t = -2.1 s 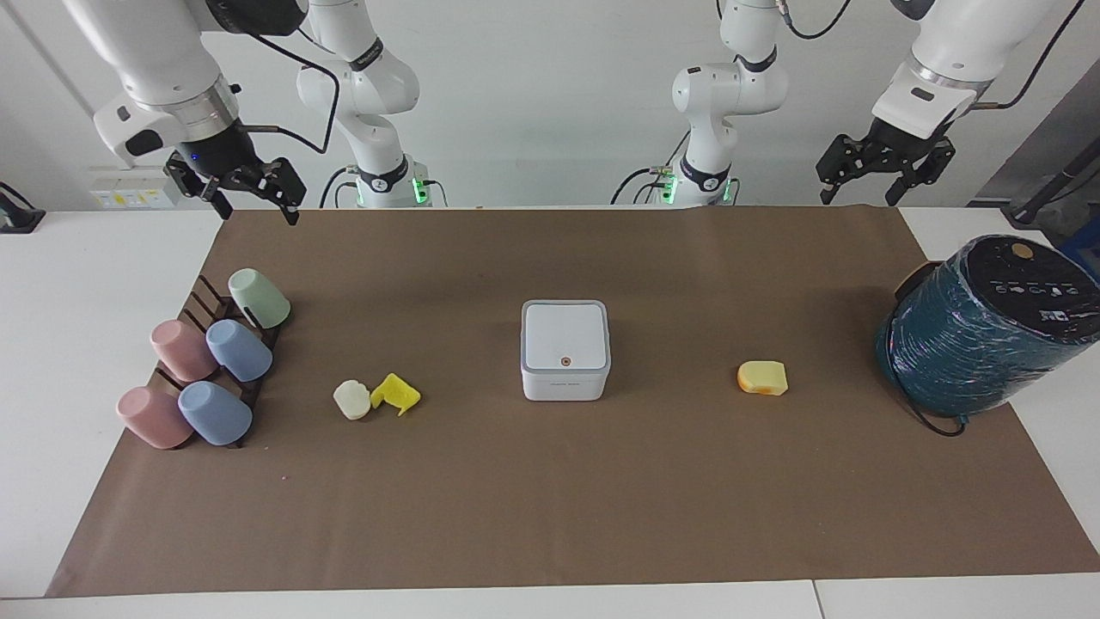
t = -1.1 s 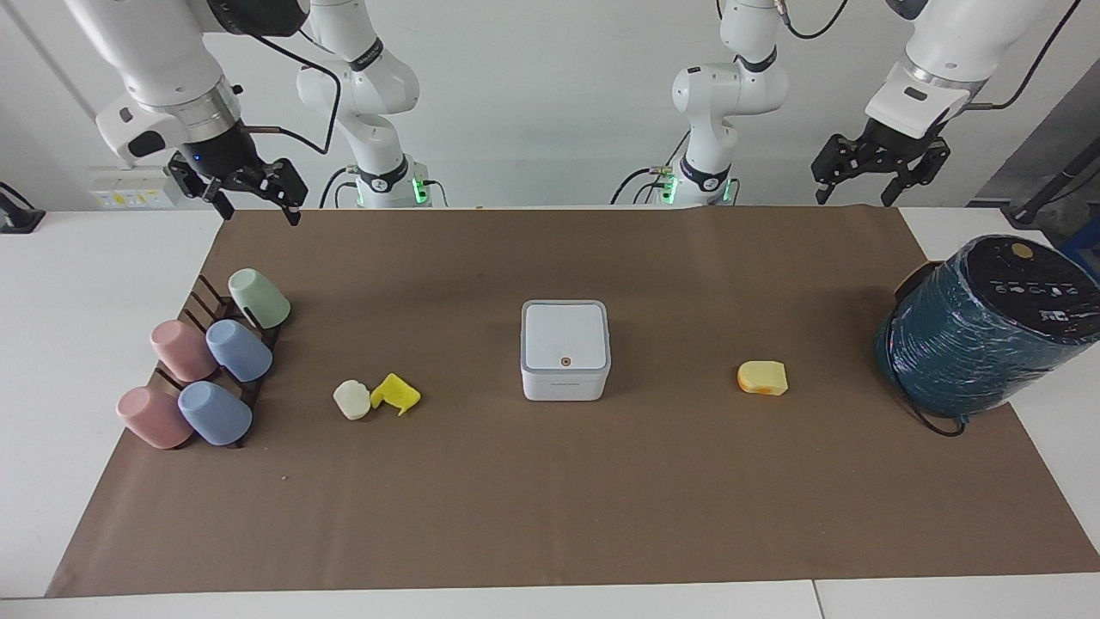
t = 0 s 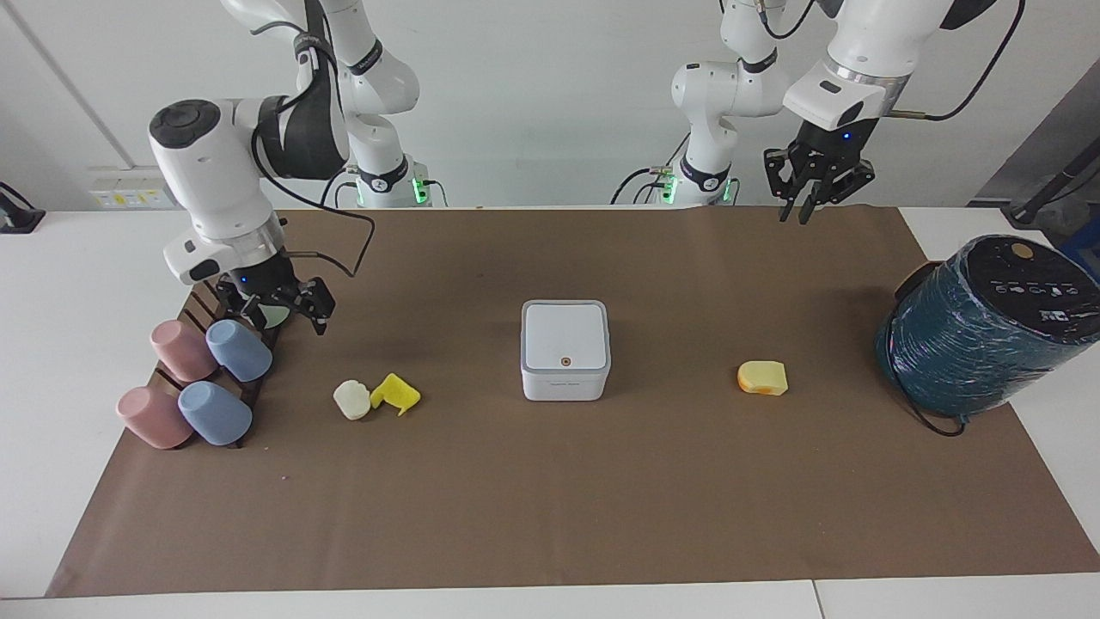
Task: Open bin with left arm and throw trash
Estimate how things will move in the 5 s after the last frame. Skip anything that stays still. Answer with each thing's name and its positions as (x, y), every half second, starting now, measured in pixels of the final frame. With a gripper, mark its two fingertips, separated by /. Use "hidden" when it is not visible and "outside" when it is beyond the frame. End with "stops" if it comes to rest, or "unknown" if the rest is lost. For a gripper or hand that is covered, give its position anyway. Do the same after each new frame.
off-white food scrap: (352, 399) (352, 399) (352, 401) (356, 404) (350, 406) (357, 392) (383, 359) (517, 330) (553, 330) (562, 340) (566, 346)
robot's left gripper: (783, 217)/(806, 219) (723, 249)/(724, 249) (630, 315)/(631, 316) (574, 340)/(575, 341) (562, 361)/(563, 361) (575, 338)/(575, 338) (643, 302)/(643, 302) (686, 331)/(699, 332) (706, 344)/(755, 346) (732, 373)/(782, 377) (741, 382)/(790, 388)
robot's right gripper: (264, 327)/(319, 331) (307, 391)/(357, 392) (312, 407)/(362, 405) (324, 415)/(368, 412) (350, 417)/(360, 416) (333, 407)/(338, 407) (383, 371)/(389, 372) (514, 340)/(520, 341) (549, 340)/(554, 341) (538, 337)/(569, 344) (526, 333)/(571, 343)

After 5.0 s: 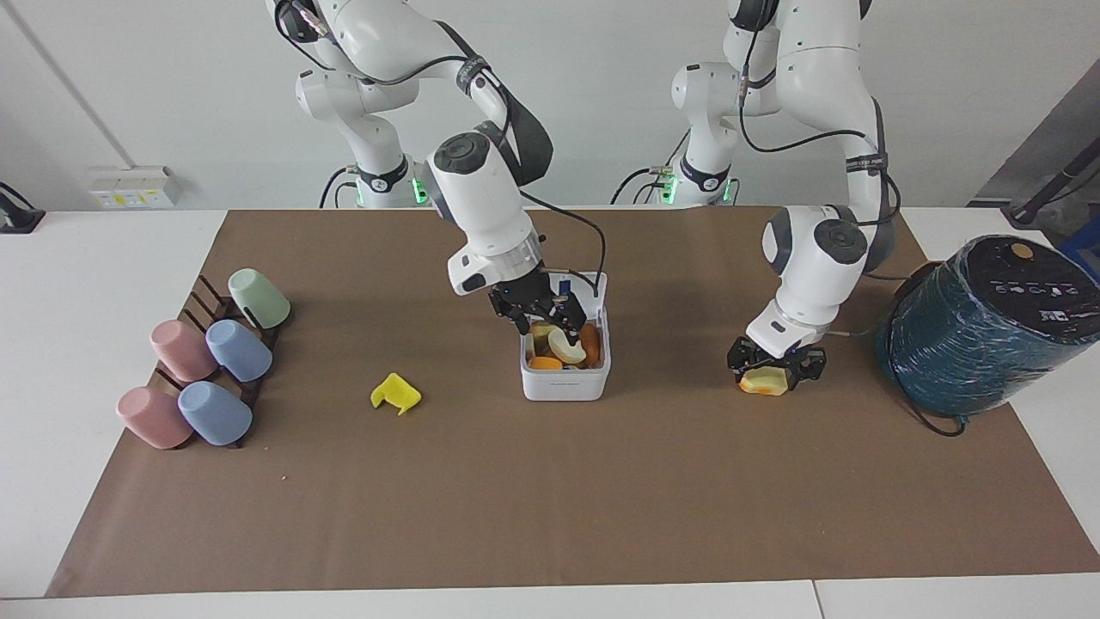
bright yellow scrap: (397, 394) (397, 394) (397, 394) (394, 394) (401, 390) (401, 385) (388, 382) (381, 364) (413, 355) (514, 326) (544, 321)
yellow-orange food chunk: (761, 378) (761, 380) (754, 377) (693, 363) (639, 352) (576, 330) (584, 328) (561, 339) stops
robot's left gripper: (741, 382)/(790, 388) (741, 381)/(781, 387) (751, 382)/(760, 384) (692, 368)/(698, 369) (635, 354)/(641, 357) (569, 331)/(582, 337) (551, 318)/(597, 336) (529, 311)/(576, 327) (560, 310)/(609, 325) (651, 281)/(707, 290) (747, 252)/(805, 261)
robot's right gripper: (526, 333)/(571, 343) (392, 375)/(440, 384) (367, 387)/(414, 396) (368, 391)/(414, 400) (379, 395)/(414, 402) (396, 401)/(397, 401) (382, 400)/(384, 400) (374, 383)/(376, 383) (411, 372)/(412, 372) (518, 340)/(520, 340) (538, 337)/(542, 339)

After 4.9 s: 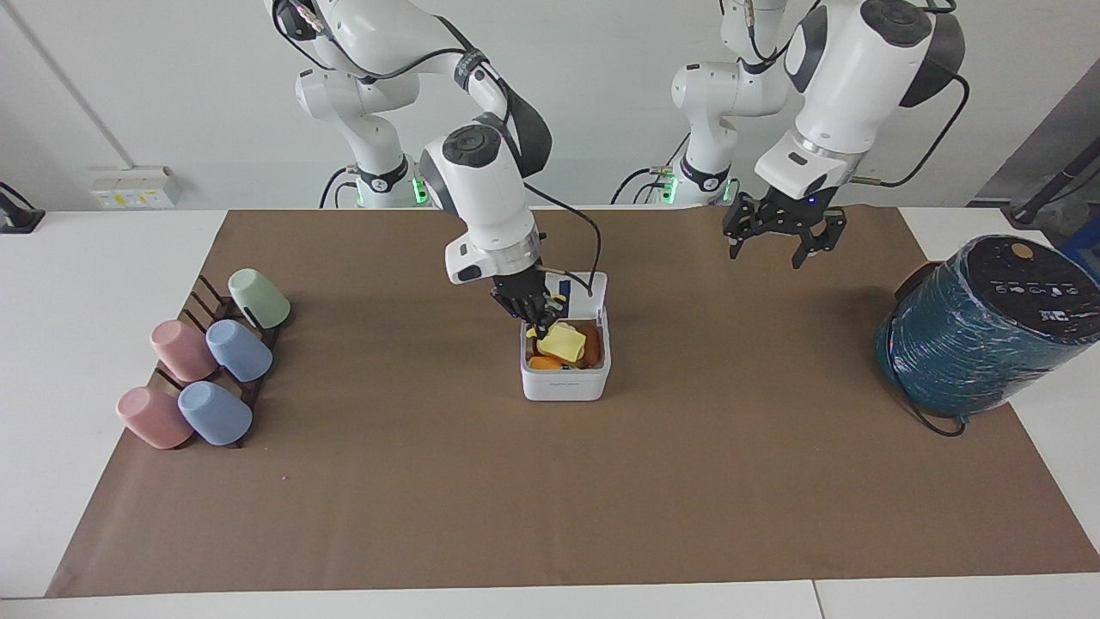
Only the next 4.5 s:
bright yellow scrap: (543, 320) (552, 325) (564, 325) (573, 323) (580, 315) stops
robot's left gripper: (735, 255)/(794, 264) (799, 223)/(861, 228) (813, 203)/(875, 208) (820, 203)/(882, 206) (834, 203)/(896, 205) stops
robot's right gripper: (538, 336)/(542, 337) (546, 343)/(550, 344) (555, 344)/(560, 346) (556, 348)/(569, 353) (539, 330)/(580, 345) (492, 333)/(537, 347) (331, 344)/(386, 353) (277, 278)/(336, 291) (212, 213)/(274, 224) (223, 221)/(285, 228)

